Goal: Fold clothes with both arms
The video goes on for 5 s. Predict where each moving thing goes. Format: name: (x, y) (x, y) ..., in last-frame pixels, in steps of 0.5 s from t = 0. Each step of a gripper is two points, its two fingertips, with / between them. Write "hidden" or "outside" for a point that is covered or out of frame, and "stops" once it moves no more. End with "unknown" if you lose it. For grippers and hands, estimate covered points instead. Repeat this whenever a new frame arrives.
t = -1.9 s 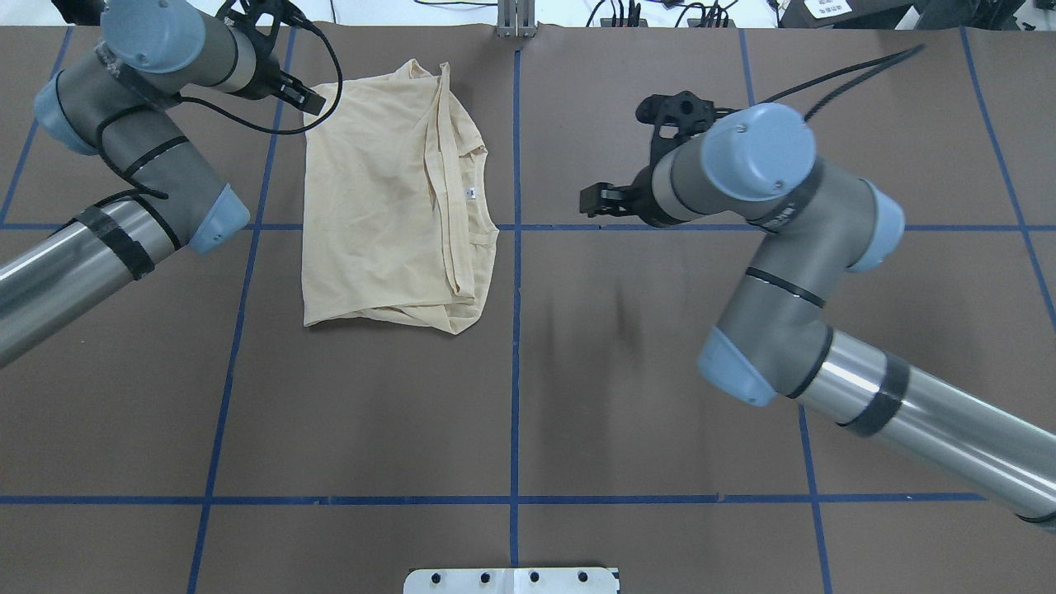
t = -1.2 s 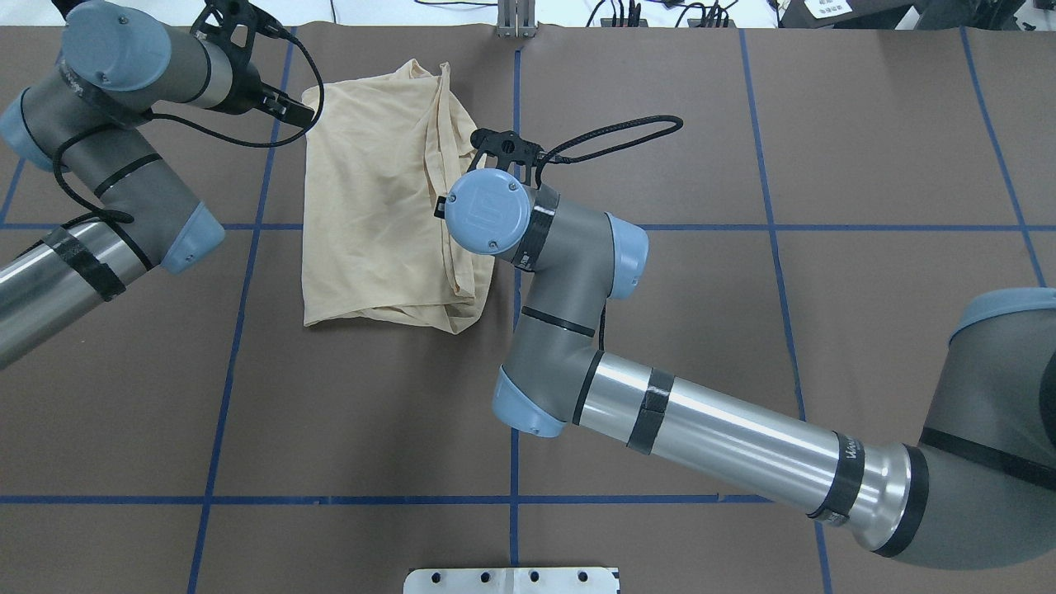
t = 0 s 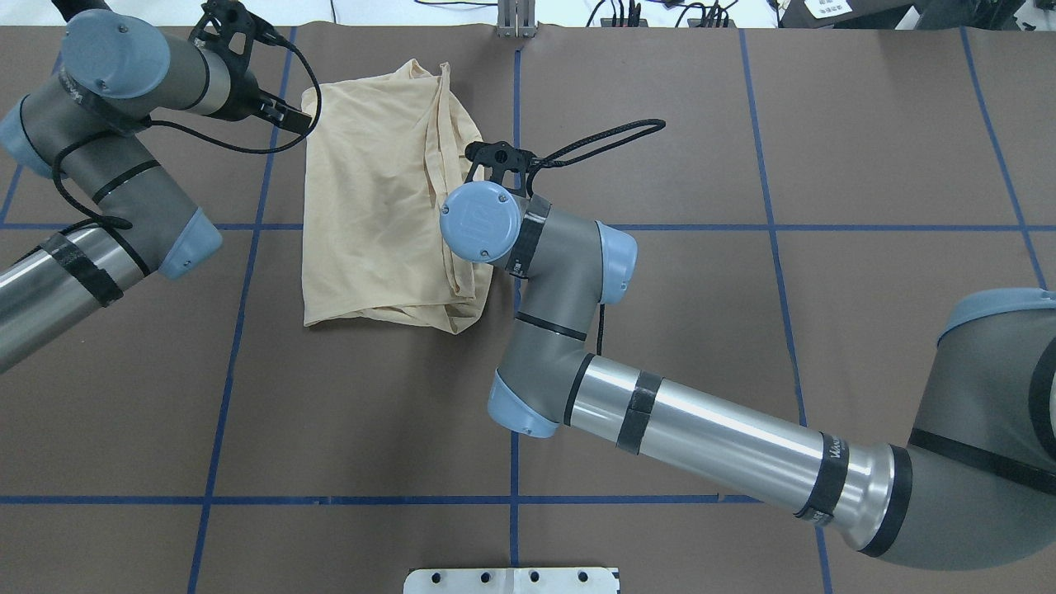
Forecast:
cream shirt: (394, 203) (394, 203) (394, 203) (410, 213) (460, 247) (475, 262) stops
robot's right gripper: (486, 230)/(504, 233) (482, 232)/(500, 235) (489, 236)/(493, 237) (498, 240)/(499, 240) (574, 294)/(575, 295) (575, 314)/(576, 314) (547, 287)/(587, 290) (499, 256)/(557, 257) (517, 263)/(574, 254) (569, 236)/(625, 221) (618, 238)/(677, 221)

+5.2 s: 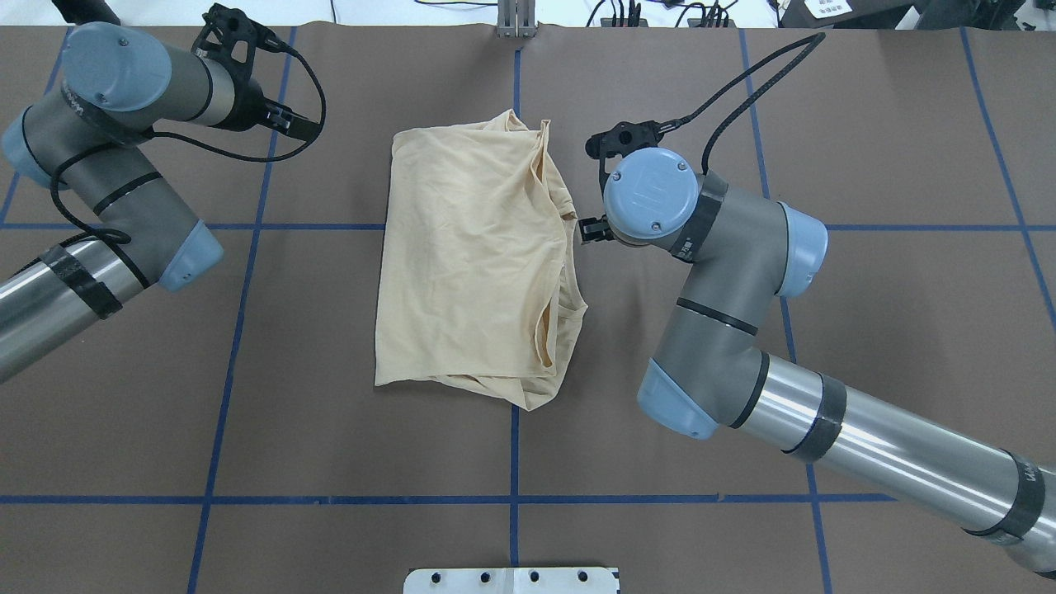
robot's left gripper: (263, 103)/(314, 129) (262, 104)/(313, 130) (262, 104)/(313, 130) (264, 107)/(315, 133) (266, 109)/(316, 135) (263, 112)/(314, 138) (264, 112)/(314, 138) (264, 112)/(314, 138) (264, 112)/(314, 138) (272, 115)/(322, 140) (299, 165)/(351, 184)
robot's right gripper: (599, 236)/(659, 222) (530, 296)/(592, 292) (523, 339)/(584, 336) (546, 337)/(605, 331) (610, 323)/(670, 310) (575, 274)/(639, 266) (517, 189)/(576, 190) (539, 181)/(594, 180) (576, 173)/(630, 167) (592, 161)/(651, 154) (605, 213)/(667, 211)

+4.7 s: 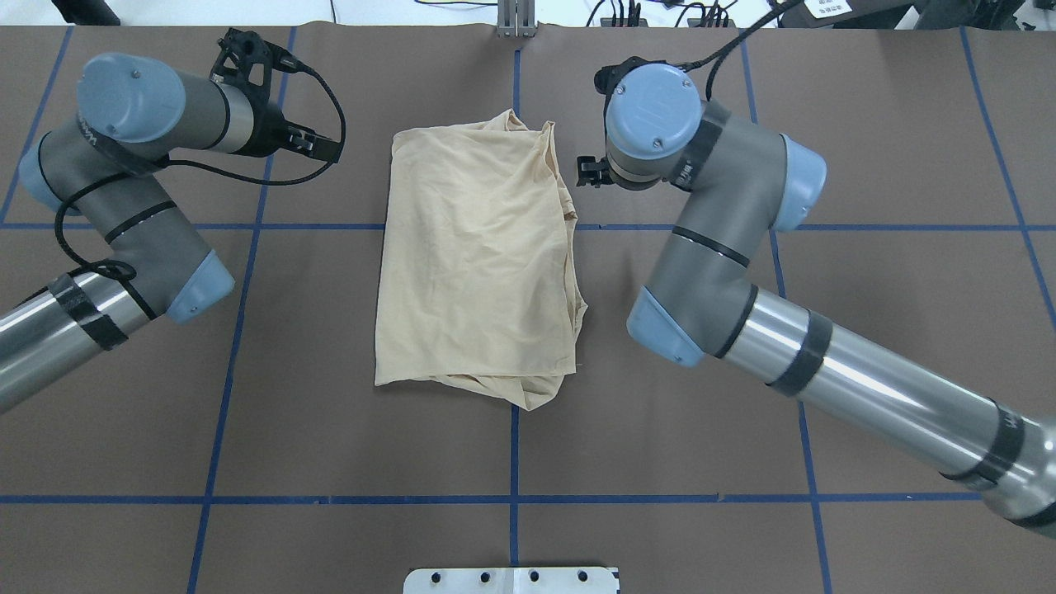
robot's left gripper: (288, 128)/(339, 151) (316, 217)/(370, 232) (348, 300)/(406, 306) (357, 327)/(410, 327) (369, 341)/(394, 339) (379, 365)/(403, 361) (379, 371)/(404, 367) (375, 375)/(400, 370) (374, 376)/(399, 372) (380, 376)/(395, 373) (390, 374)/(391, 374)
robot's right gripper: (599, 184)/(660, 178) (605, 241)/(668, 242) (602, 269)/(666, 274) (602, 271)/(665, 277) (601, 274)/(665, 279) (600, 275)/(664, 280) (600, 276)/(663, 281) (600, 277)/(663, 282) (600, 278)/(663, 283) (600, 278)/(663, 283) (592, 291)/(654, 299)

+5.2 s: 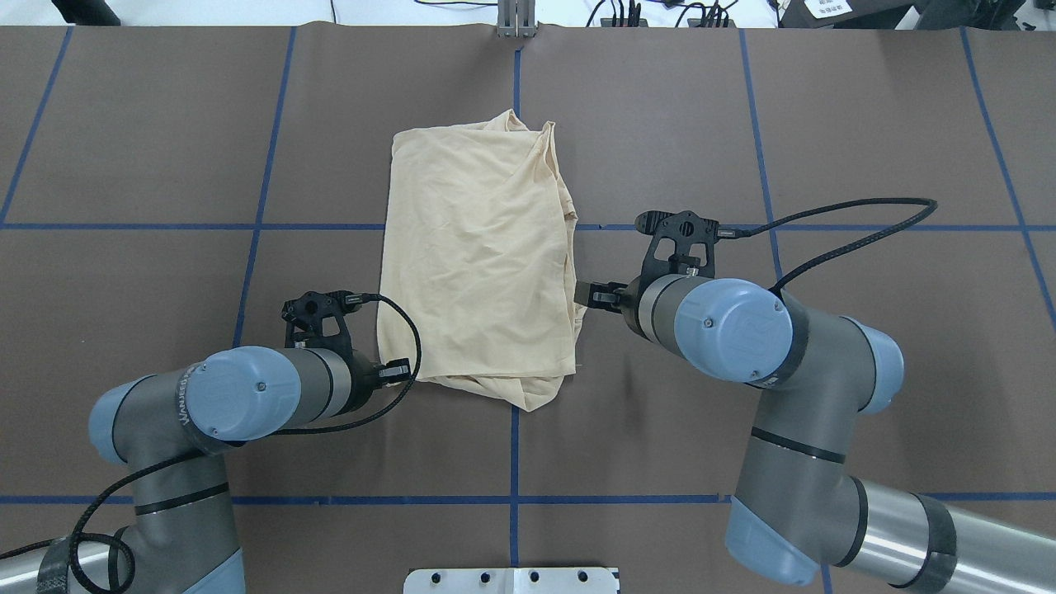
robot's right gripper: (585, 298)/(646, 310) (557, 299)/(610, 318) (554, 304)/(595, 314) (554, 316)/(587, 322) (562, 318)/(576, 321) (564, 319)/(577, 321) (562, 319)/(583, 321) (564, 318)/(581, 320) stops

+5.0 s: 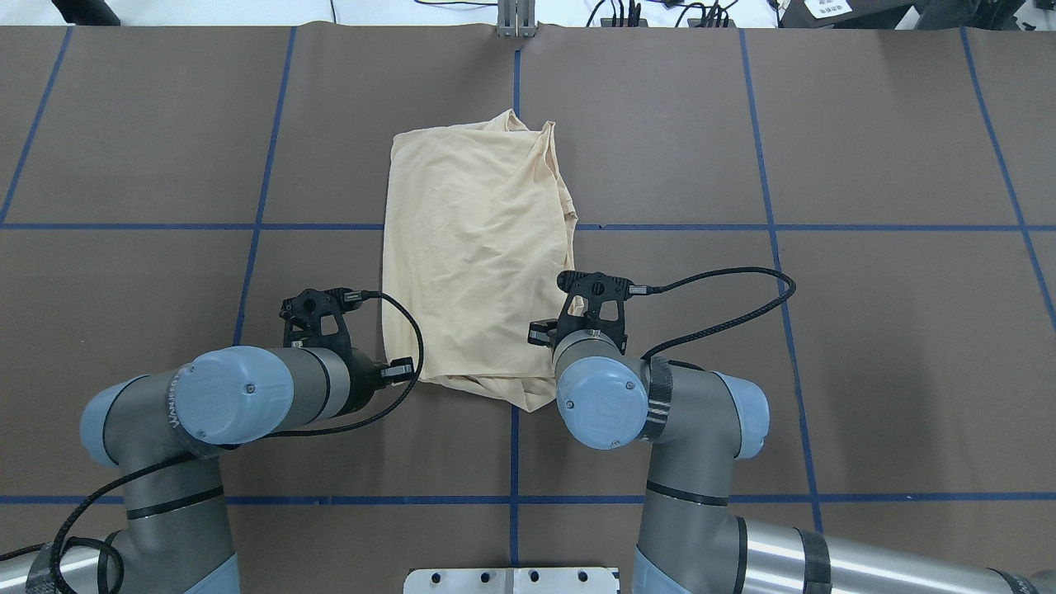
cream shirt: (478, 262) (480, 262) (494, 301) (496, 308) (494, 307) (493, 306) (493, 298) (493, 290) stops
robot's left gripper: (396, 373)/(397, 372) (399, 372)/(401, 372) (406, 392)/(408, 392) (399, 452)/(401, 451) (406, 403)/(408, 403) (397, 295)/(399, 295) (398, 236)/(399, 236) (389, 222)/(391, 222) (342, 187)/(383, 196) (292, 177)/(351, 196) (289, 176)/(349, 195)
robot's right gripper: (567, 323)/(573, 324) (566, 320)/(567, 320) (583, 346)/(583, 346) (606, 388)/(607, 388) (584, 335)/(584, 335) (583, 276)/(583, 276) (580, 251)/(580, 251) (583, 242)/(583, 242) (546, 227)/(590, 232) (466, 255)/(529, 263) (446, 287)/(506, 294)

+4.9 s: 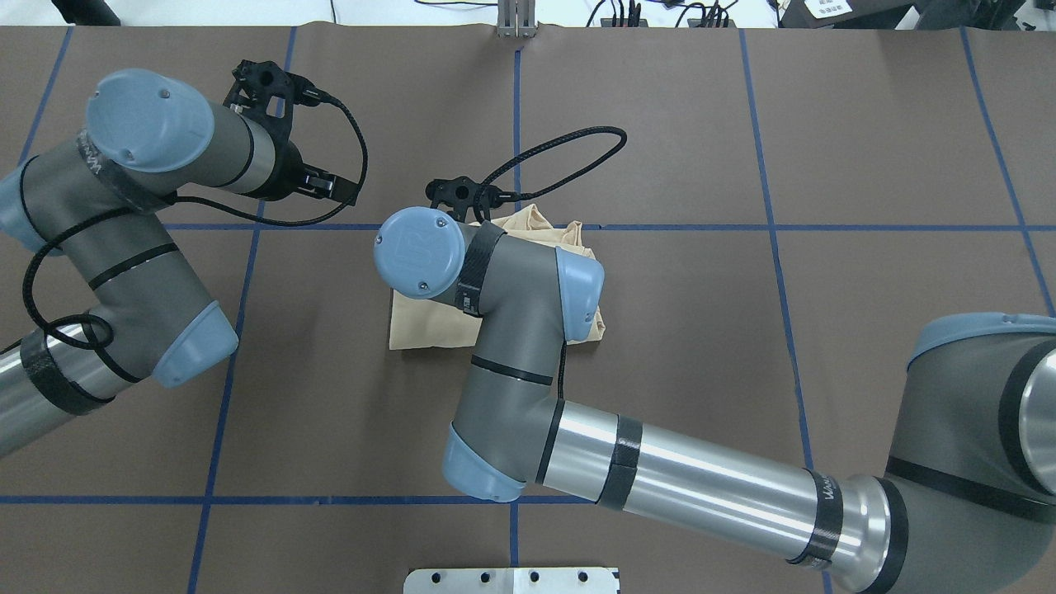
robot's left gripper: (289, 176)/(349, 195) (289, 175)/(348, 194) (288, 176)/(348, 194) (287, 176)/(347, 195) (287, 176)/(347, 195) (281, 179)/(341, 198) (280, 179)/(340, 198) (280, 179)/(340, 197) (281, 178)/(341, 197) (281, 176)/(342, 195) (223, 190)/(289, 212)
robot's right gripper: (446, 278)/(506, 285) (447, 304)/(506, 312) (467, 292)/(507, 296) (511, 215)/(531, 215) (508, 154)/(534, 155) (484, 200)/(533, 204) (493, 250)/(535, 258) (511, 229)/(548, 235) (536, 172)/(561, 175) (531, 138)/(569, 142) (672, 151)/(740, 148)

